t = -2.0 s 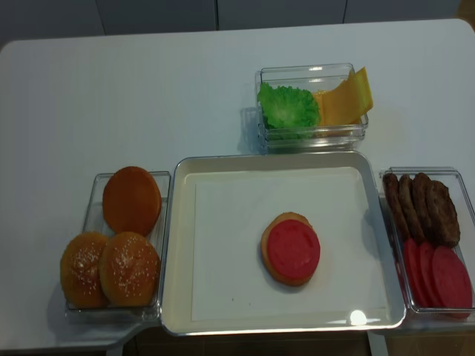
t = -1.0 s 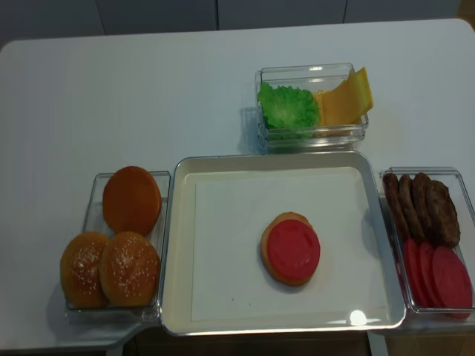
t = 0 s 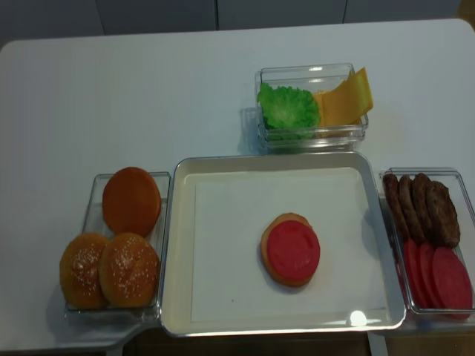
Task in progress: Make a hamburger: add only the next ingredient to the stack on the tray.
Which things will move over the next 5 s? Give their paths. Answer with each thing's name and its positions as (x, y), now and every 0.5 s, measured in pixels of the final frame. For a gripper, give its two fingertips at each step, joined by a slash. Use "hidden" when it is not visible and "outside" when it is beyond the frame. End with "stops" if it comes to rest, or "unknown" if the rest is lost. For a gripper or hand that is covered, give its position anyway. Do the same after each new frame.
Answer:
brown burger patty: (396, 207) (396, 207) (396, 207) (396, 207) (396, 207) (398, 208) (403, 196) (411, 177) (367, 188) (326, 208) (314, 216)
black robot gripper: outside outside (416, 177)/(433, 182) (385, 193)/(403, 192) (383, 208)/(401, 205) (390, 210)/(403, 207) (397, 201)/(410, 199) (405, 187)/(420, 185) (361, 198)/(377, 195) (320, 217)/(335, 213) (308, 225)/(321, 220)

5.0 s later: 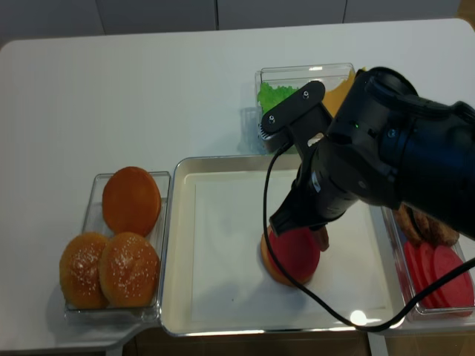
brown burger patty: (314, 216) (315, 217) (312, 221) (304, 227) (294, 241) (289, 253) stops
black robot gripper: (308, 225)/(321, 220) (308, 226)/(322, 222) (303, 237)/(322, 226) (295, 245)/(325, 227) (293, 249)/(326, 228) (320, 235)/(354, 218) (394, 194)/(431, 187) (443, 216)/(469, 215) outside outside outside

